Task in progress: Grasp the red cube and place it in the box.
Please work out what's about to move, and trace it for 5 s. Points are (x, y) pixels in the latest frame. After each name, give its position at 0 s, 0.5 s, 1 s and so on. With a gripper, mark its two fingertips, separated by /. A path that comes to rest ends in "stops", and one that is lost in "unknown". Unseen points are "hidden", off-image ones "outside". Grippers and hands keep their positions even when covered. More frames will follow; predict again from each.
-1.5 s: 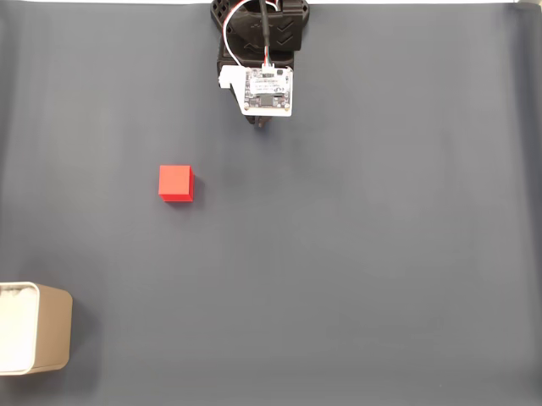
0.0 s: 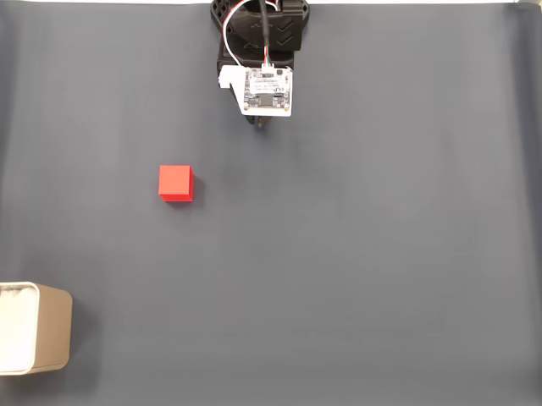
black robot gripper: (253, 124)/(260, 127) (253, 137)/(260, 140) (252, 151)/(261, 152) (252, 144)/(261, 145) (215, 134)/(225, 139) (185, 139)/(203, 148) (154, 144)/(181, 157) (138, 153)/(177, 169) (130, 166)/(183, 182) (119, 177)/(184, 193) (128, 175)/(200, 187)

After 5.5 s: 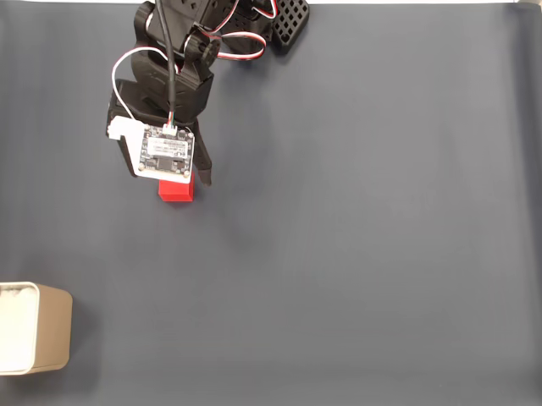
red cube: (176, 184) (176, 184) (176, 184) (176, 184) (176, 184) hidden hidden hidden hidden (157, 173) (100, 215)
black robot gripper: (135, 177)/(208, 186) (142, 180)/(215, 188) (149, 183)/(222, 191) (153, 184)/(226, 192) (156, 186)/(228, 193) (159, 184)/(223, 191) (161, 181)/(212, 187) (163, 177)/(202, 183) (161, 163)/(200, 171) (138, 176)/(179, 187) (84, 218)/(124, 239)

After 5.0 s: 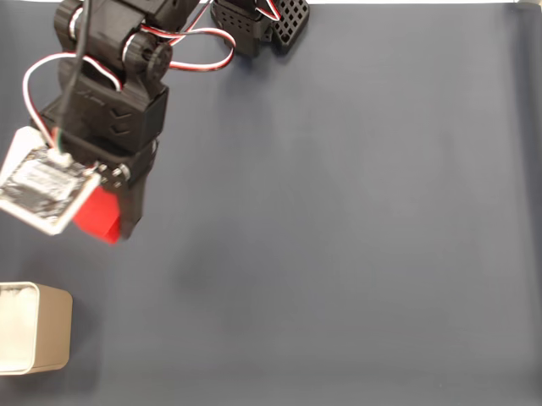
red cube: (100, 215) (58, 263) (31, 293) (0, 308) hidden hidden hidden hidden hidden hidden (16, 340)
black robot gripper: (84, 218)/(124, 239) (42, 266)/(83, 289) (14, 296)/(53, 321) (0, 311)/(3, 338) (0, 312)/(0, 341) (0, 310)/(0, 338) (0, 315)/(0, 343) (0, 316)/(0, 343) (0, 316)/(6, 359) (0, 316)/(13, 374) (0, 317)/(15, 380)

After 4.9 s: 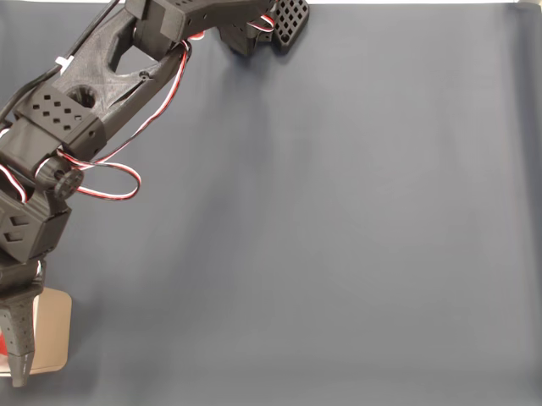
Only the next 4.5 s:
black robot gripper: (0, 316)/(18, 387) (0, 318)/(4, 353) (0, 293)/(0, 305) (81, 254)/(89, 261) (154, 215)/(163, 220) (220, 178)/(229, 181) (259, 151)/(268, 153) (258, 141)/(266, 143) (257, 130)/(265, 133) (257, 124)/(264, 127)

